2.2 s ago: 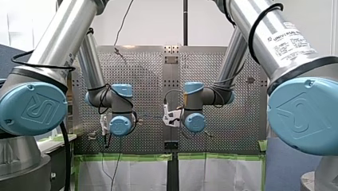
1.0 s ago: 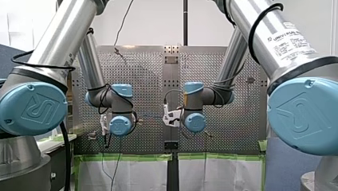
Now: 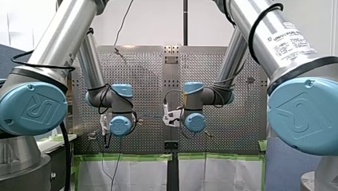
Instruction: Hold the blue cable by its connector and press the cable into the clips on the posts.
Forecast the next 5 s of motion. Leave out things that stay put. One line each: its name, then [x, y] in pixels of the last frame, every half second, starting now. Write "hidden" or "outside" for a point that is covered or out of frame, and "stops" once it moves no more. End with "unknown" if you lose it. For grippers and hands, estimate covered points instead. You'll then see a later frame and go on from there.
blue cable: [123, 144] [123, 144] [123, 144] [123, 144] [123, 144] [122, 144] [122, 147] [121, 150] [121, 151] [122, 144] [119, 135]
robot's left gripper: [133, 116] [133, 116] [133, 116] [133, 116] [133, 116] [133, 116] [133, 116] [131, 133] [132, 133] [133, 120] [129, 106]
robot's right gripper: [180, 113] [180, 113] [180, 113] [180, 113] [180, 113] [179, 120] [179, 123] [179, 123] [179, 125] [172, 107] [173, 88]

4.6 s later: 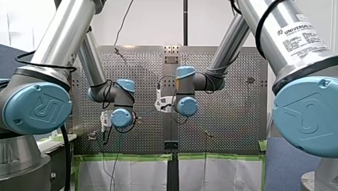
blue cable: [121, 141] [118, 133] [113, 125] [108, 117] [105, 113] [104, 111] [102, 110] [100, 109] stops
robot's left gripper: [132, 117] [130, 102] [125, 83] [119, 66] [116, 66] [113, 62] [106, 57] [102, 51] [103, 54] stops
robot's right gripper: [172, 102] [173, 83] [172, 73] [171, 72] [165, 62] [161, 58] [159, 54] [158, 51] [157, 52] [159, 53] [159, 55]

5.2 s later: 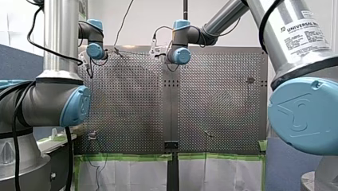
robot's left gripper: [104, 55] [105, 53] [105, 53] [107, 54] [106, 54] [102, 56] [104, 59] [104, 61] [107, 62] [110, 53] [110, 50]
robot's right gripper: [160, 55] [165, 53] [168, 53] stops

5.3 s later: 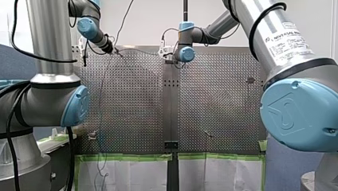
robot's left gripper: [110, 49] [113, 47] [114, 47] [114, 48] [114, 49] [113, 50] [114, 49] [117, 51] [127, 49] [133, 55] [127, 54]

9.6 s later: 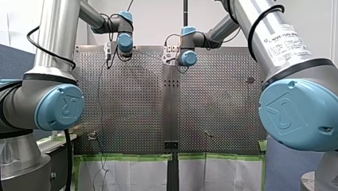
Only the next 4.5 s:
blue cable: [105, 110] [106, 110] [106, 109] [110, 106] [112, 104] [113, 103] [115, 101] [118, 101] [121, 101] [124, 103]
robot's left gripper: [127, 54] [128, 54] [131, 61] [137, 74] [139, 84] [145, 96] [151, 104] [157, 111] [161, 114] [165, 120]
robot's right gripper: [173, 61] [173, 63] [176, 74] [182, 87] [186, 97] [190, 103] [196, 110] [201, 114] [208, 128] [214, 131]

